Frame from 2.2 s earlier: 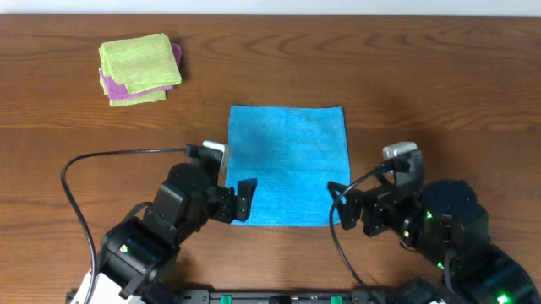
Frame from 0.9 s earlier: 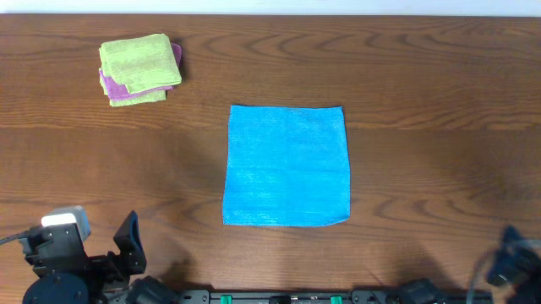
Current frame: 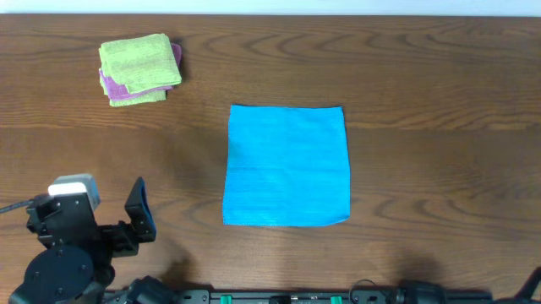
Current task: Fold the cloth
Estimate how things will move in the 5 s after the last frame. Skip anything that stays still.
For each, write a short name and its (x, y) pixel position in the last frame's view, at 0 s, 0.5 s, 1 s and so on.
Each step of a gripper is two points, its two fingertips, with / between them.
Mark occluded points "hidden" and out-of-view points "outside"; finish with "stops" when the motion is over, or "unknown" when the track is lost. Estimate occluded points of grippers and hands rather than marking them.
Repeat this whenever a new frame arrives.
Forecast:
robot's left gripper: (78, 184)/(142, 179) (94, 207)/(146, 199) (150, 216)/(193, 209) (190, 205)/(229, 198) (196, 189)/(233, 181) (195, 186)/(235, 178) (198, 195)/(238, 186) (200, 199)/(238, 191) (200, 193)/(223, 188) (175, 196)/(206, 187) (149, 176)/(175, 160)
robot's right gripper: outside (466, 290)/outside (401, 260)/(442, 284) (390, 232)/(428, 256) (390, 208)/(431, 228) (426, 191)/(475, 216) (389, 204)/(426, 219) (384, 205)/(414, 217) (371, 205)/(397, 211) (365, 202)/(392, 206) (362, 203)/(391, 206)

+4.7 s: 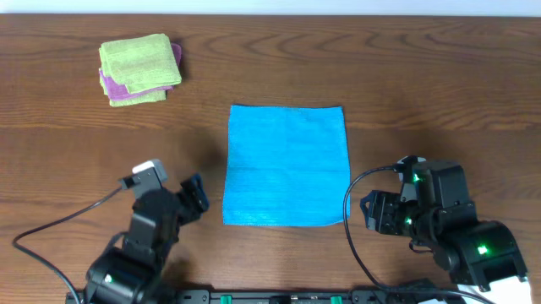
robot's left gripper: (167, 187)/(197, 175) (149, 173)/(176, 160) (176, 210)/(197, 202) (195, 237)/(211, 228) (207, 219)/(222, 218) (214, 220)/(231, 222) (205, 217)/(233, 218) (210, 215)/(236, 214) (217, 216)/(238, 215) (216, 221)/(234, 220) (216, 217)/(233, 216)
robot's right gripper: (362, 203)/(390, 206) (363, 200)/(391, 203) (361, 199)/(390, 203) (350, 210)/(374, 211) (343, 234)/(366, 236) (343, 245)/(364, 247) (337, 239)/(365, 243) (341, 235)/(364, 238) (336, 230)/(356, 233) (341, 221)/(360, 225) (336, 218)/(355, 222)

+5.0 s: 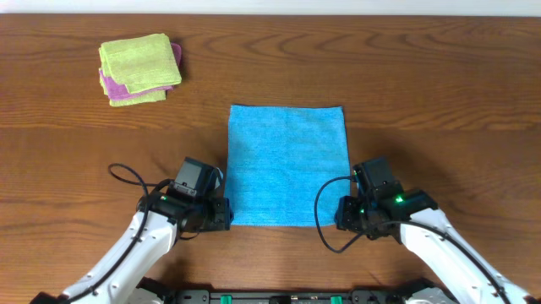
robot's left gripper: (216, 217)/(233, 216) (219, 218)/(235, 217) (222, 218)/(238, 217) (229, 220)/(241, 219) (230, 223)/(241, 222) (229, 223)/(241, 222) (235, 223)/(236, 223) (223, 223)/(240, 221) (223, 215)/(239, 213) (225, 216)/(237, 213) (227, 225)/(237, 222)
robot's right gripper: (336, 218)/(355, 222) (336, 221)/(354, 225) (337, 218)/(352, 221) (339, 218)/(352, 221) (339, 218)/(352, 220) (341, 217)/(353, 220) (344, 214)/(344, 214) (344, 214)/(344, 214) (344, 215)/(344, 215) stops

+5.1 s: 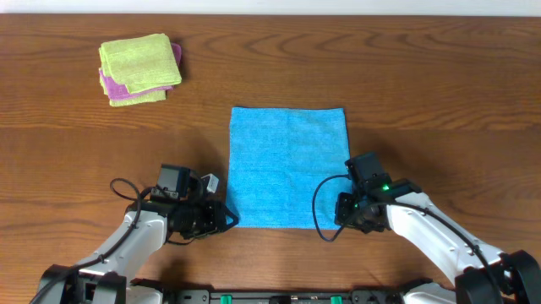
blue cloth: (289, 169) (289, 169) (289, 169) (289, 169) (289, 169) (289, 169) (289, 169) (290, 165) (291, 159) (291, 153) (291, 146)
robot's left gripper: (227, 223)/(237, 221) (227, 221)/(231, 220) (227, 216)/(229, 216) (229, 219)/(243, 215) (231, 223)/(240, 221) (231, 222)/(238, 220) (235, 220)/(235, 219) (238, 205)/(238, 205) (241, 189)/(241, 189) (240, 167)/(241, 167) (234, 163)/(235, 163)
robot's right gripper: (345, 219)/(345, 219) (345, 219)/(345, 219) (345, 219)/(345, 219) (345, 219)/(345, 219) (344, 219)/(344, 219) (344, 218)/(344, 218) (343, 218)/(343, 218) (345, 207)/(345, 207) (348, 200)/(348, 200) (359, 179)/(359, 179) (351, 162)/(351, 162)

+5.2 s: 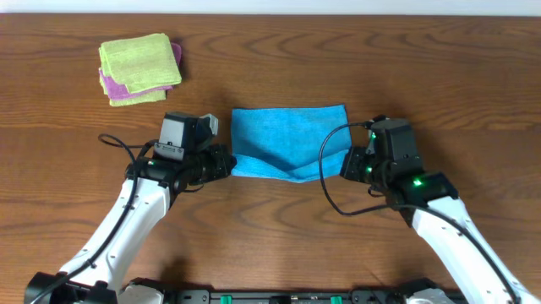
blue cloth: (291, 144) (291, 140) (292, 137) (293, 135) (293, 132) (292, 128) (292, 120) (292, 117) (291, 118) stops
robot's left gripper: (234, 160)/(235, 160) (230, 149)/(231, 149) (230, 133)/(231, 132) (231, 126)/(232, 126) (235, 114)/(236, 114) (230, 113)/(231, 112) (231, 93)/(231, 93) (231, 96)/(232, 96) (231, 101)/(232, 101) (230, 104)/(231, 103) (228, 114)/(228, 114)
robot's right gripper: (347, 157)/(347, 157) (352, 151)/(352, 151) (351, 136)/(351, 136) (351, 126)/(351, 126) (355, 122)/(355, 122) (350, 105)/(350, 105) (350, 100)/(350, 100) (352, 94)/(352, 94) (347, 101)/(347, 101) (346, 100)/(346, 100) (342, 115)/(342, 115)

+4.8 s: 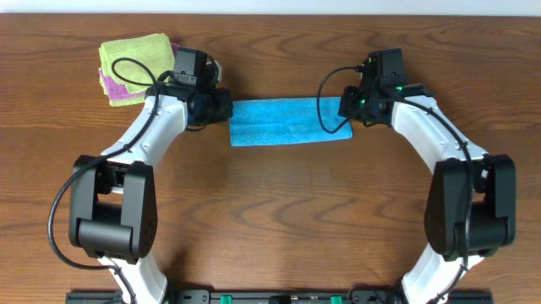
robot's left gripper: (229, 110)/(229, 110) (227, 118)/(228, 118) (226, 125)/(227, 125) (236, 131)/(237, 131) (232, 128)/(234, 128) (215, 126)/(249, 120) (224, 122)/(257, 116) (198, 113)/(239, 116) (182, 157)/(223, 166) (226, 139)/(256, 143) (252, 115)/(270, 115)
robot's right gripper: (344, 108)/(344, 108) (343, 119)/(343, 119) (344, 124)/(344, 124) (347, 124)/(347, 124) (347, 124)/(348, 124) (330, 117)/(361, 121) (342, 121)/(377, 129) (375, 113)/(419, 120) (389, 181)/(436, 184) (354, 165)/(390, 170) (350, 161)/(386, 165)

